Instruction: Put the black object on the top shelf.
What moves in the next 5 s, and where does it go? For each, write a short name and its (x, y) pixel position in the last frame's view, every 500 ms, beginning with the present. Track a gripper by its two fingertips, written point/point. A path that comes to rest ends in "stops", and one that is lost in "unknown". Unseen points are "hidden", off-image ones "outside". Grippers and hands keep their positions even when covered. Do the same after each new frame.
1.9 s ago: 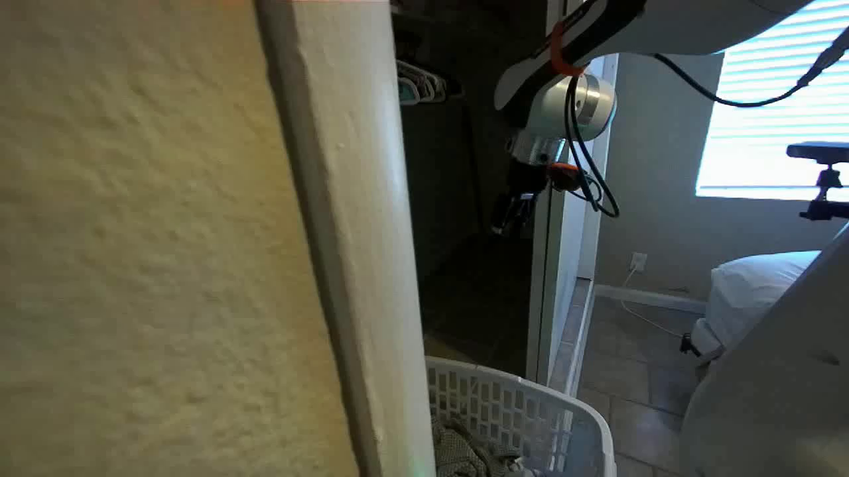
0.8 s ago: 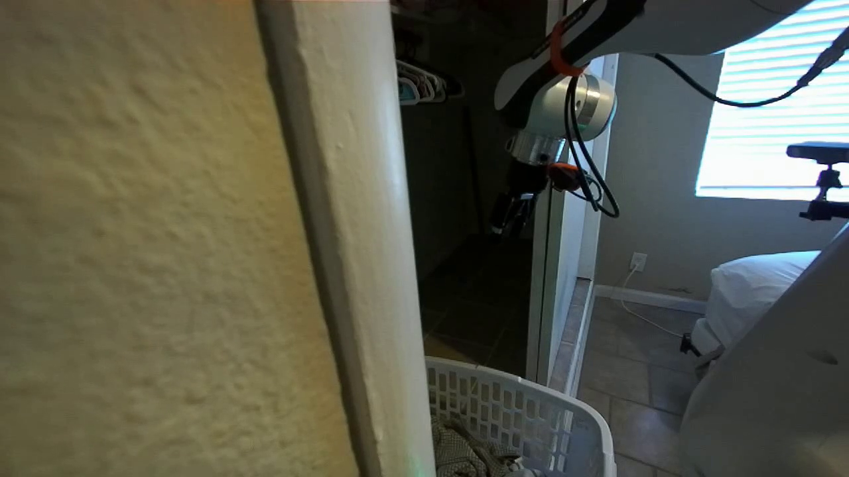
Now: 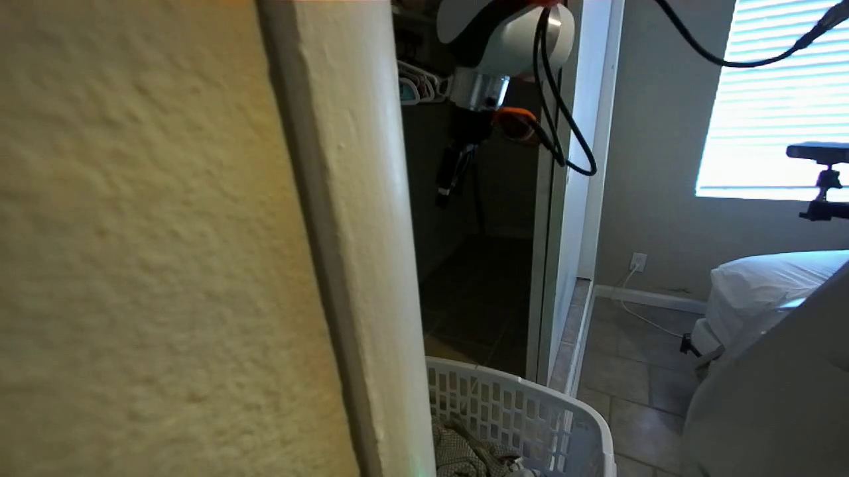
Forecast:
robot gripper: (440, 205)/(452, 201) (382, 183)/(398, 180) (377, 184)/(394, 182) (338, 188)/(358, 185) (300, 191)/(323, 189) (280, 191)/(304, 188) (241, 185)/(268, 182) (202, 179)/(231, 177) (192, 183)/(222, 180) (176, 201)/(205, 199) (173, 207)/(203, 204)

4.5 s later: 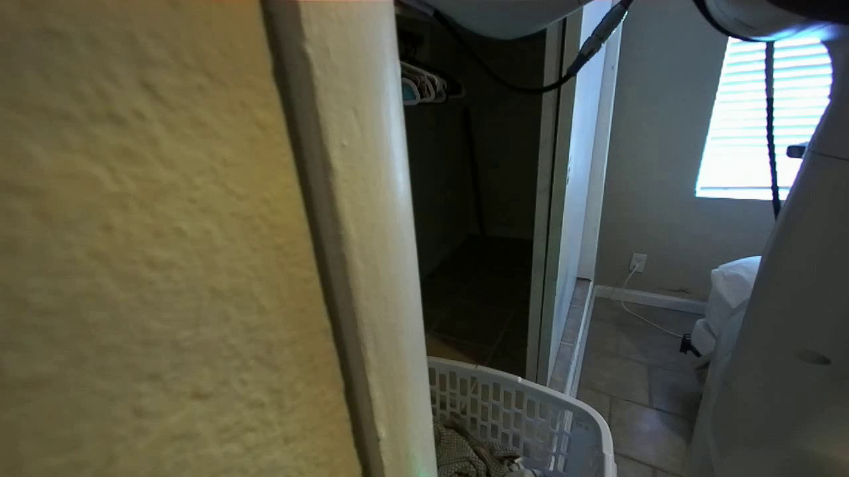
robot gripper: (175, 203)/(204, 200) (173, 207)/(202, 205) (171, 212)/(201, 210) (170, 216)/(199, 213) (172, 215)/(199, 212) (185, 202)/(211, 200) (221, 192)/(247, 189) (243, 187)/(269, 184) (228, 194)/(255, 191) (218, 199)/(243, 197) (223, 196)/(236, 194)

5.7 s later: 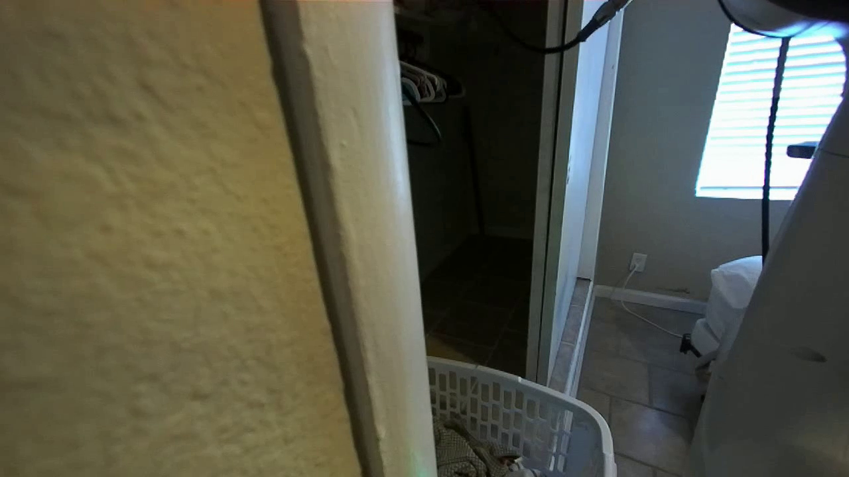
robot gripper: (233, 172)/(243, 171) (241, 142)/(250, 141) (241, 114)/(250, 113) (227, 87)/(237, 86) (218, 60)/(228, 59) (218, 40)/(227, 38) outside outside outside outside outside

